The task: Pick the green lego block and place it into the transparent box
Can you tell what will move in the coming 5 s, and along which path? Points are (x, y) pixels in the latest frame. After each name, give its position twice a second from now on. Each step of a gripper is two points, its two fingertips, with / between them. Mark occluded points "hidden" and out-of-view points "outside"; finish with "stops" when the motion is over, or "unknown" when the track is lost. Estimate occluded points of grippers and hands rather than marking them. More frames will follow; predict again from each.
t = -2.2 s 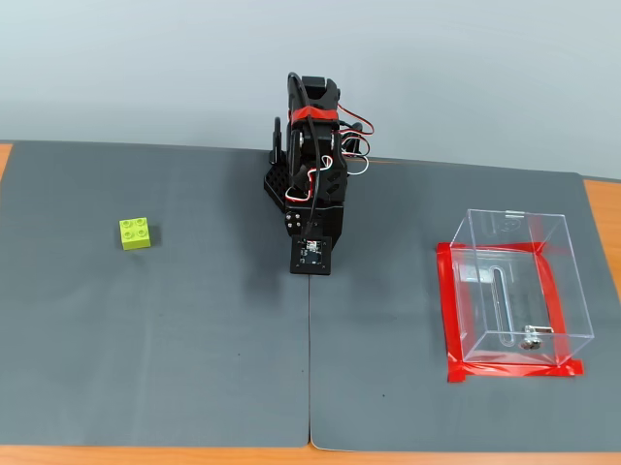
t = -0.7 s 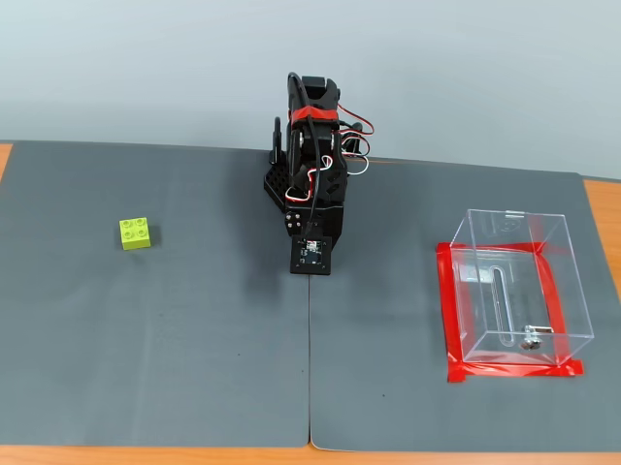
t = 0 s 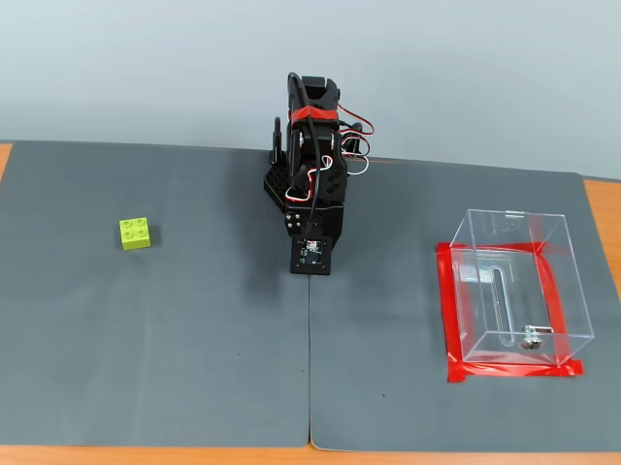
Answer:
gripper: (311, 273)/(311, 273) (311, 273)/(311, 273) (311, 273)/(311, 273) (311, 273)/(311, 273) (311, 273)/(311, 273) (311, 273)/(311, 273) (308, 268)/(308, 268) (215, 247)/(215, 247) (142, 201)/(142, 201) (134, 212)/(131, 201) (130, 230)/(122, 205)

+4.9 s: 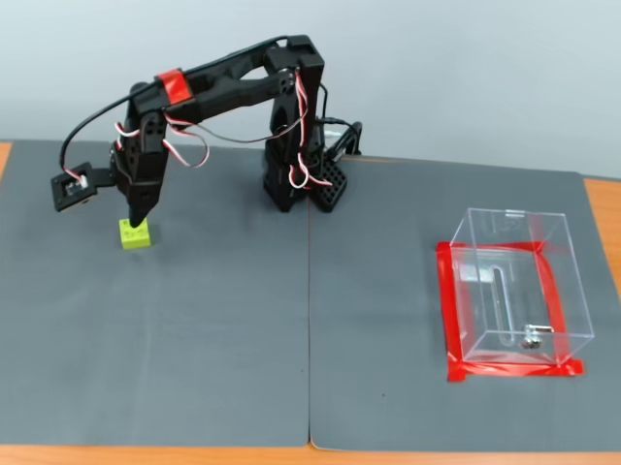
green lego block: (135, 233) (135, 234) (135, 234) (135, 236) (136, 239) (122, 227) (115, 218) (193, 229) (334, 230) (476, 230) (518, 237)
gripper: (133, 227)/(125, 202) (129, 242)/(120, 217) (137, 248)/(128, 224) (138, 254)/(130, 230) (138, 254)/(134, 241) (120, 243)/(115, 230) (101, 225)/(94, 212) (199, 266)/(179, 256) (396, 272)/(375, 276) (507, 230)/(495, 241) (521, 236)/(513, 248)

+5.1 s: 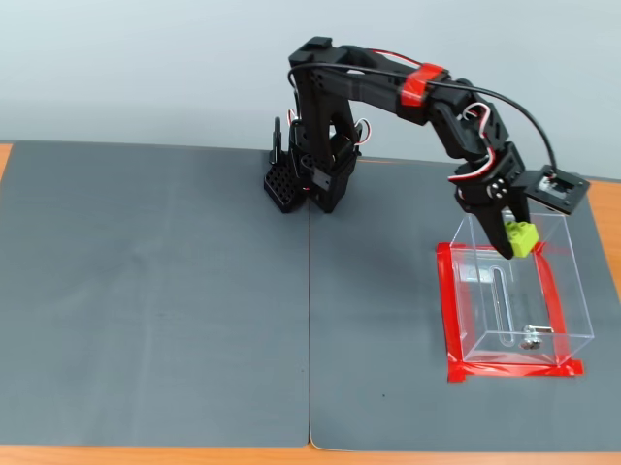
green lego block: (521, 238) (523, 253) (517, 266) (529, 260) stops
gripper: (526, 237)/(518, 250) (540, 235)/(534, 248) (541, 232)/(532, 254) (540, 217)/(540, 217) (422, 228)/(421, 229) (345, 216)/(345, 216) (338, 232)/(337, 232) (326, 288)/(325, 288) (315, 294)/(315, 294) (315, 282)/(314, 282) (313, 273)/(313, 273)

